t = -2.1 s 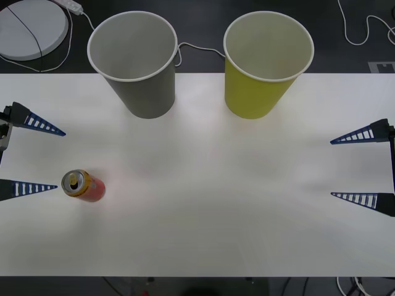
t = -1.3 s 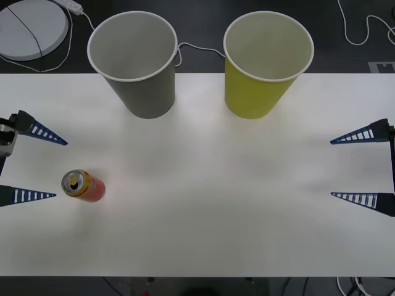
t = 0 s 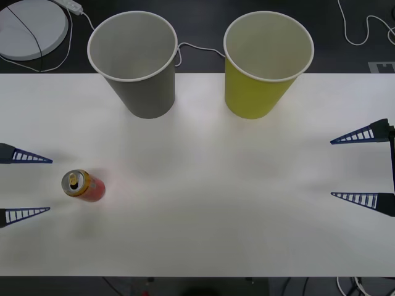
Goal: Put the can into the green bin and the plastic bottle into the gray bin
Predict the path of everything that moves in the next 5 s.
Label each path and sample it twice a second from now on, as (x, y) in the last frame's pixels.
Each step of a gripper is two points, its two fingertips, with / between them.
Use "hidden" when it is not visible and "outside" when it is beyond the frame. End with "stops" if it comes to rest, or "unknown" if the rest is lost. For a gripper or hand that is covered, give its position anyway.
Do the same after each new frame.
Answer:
red and gold soda can: (83, 186) (83, 186) (83, 186) (83, 186) (83, 185) (84, 180) (84, 175) (82, 170) (73, 162) (70, 147) (76, 138)
robot's left gripper: (49, 208)/(52, 164) (57, 207)/(55, 166) (75, 208)/(69, 169) (88, 205)/(80, 168) (100, 202)/(91, 166) (101, 189)/(98, 177) (103, 184)/(100, 176) (97, 175)/(95, 167) (86, 168)/(85, 160) (84, 154)/(82, 145) (92, 146)/(90, 136)

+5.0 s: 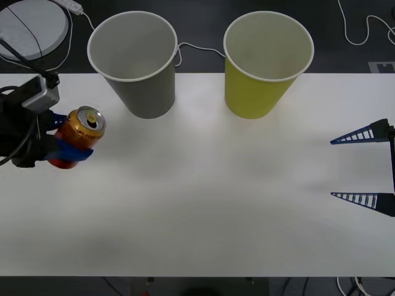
red and gold soda can: (76, 138) (94, 106) (127, 74) (170, 44) (217, 26) (261, 11) (284, 10) (286, 24) (262, 79) (259, 86) (259, 86)
robot's left gripper: (92, 146)/(90, 136) (110, 117)/(107, 108) (138, 88)/(134, 78) (182, 58)/(178, 49) (235, 35)/(229, 26) (268, 17)/(261, 9) (293, 19)/(287, 10) (302, 19)/(293, 7) (313, 30)/outside (270, 34)/outside (213, 56)/(198, 14)

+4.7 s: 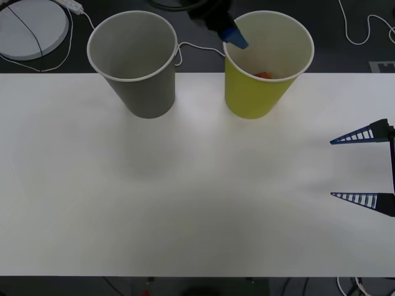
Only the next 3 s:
robot's left gripper: (243, 44)/(224, 6) (192, 66)/(179, 21) (144, 88)/(134, 40) (108, 115)/(104, 67) (85, 139)/(86, 89) (73, 162)/(77, 113) (66, 180)/(72, 130)

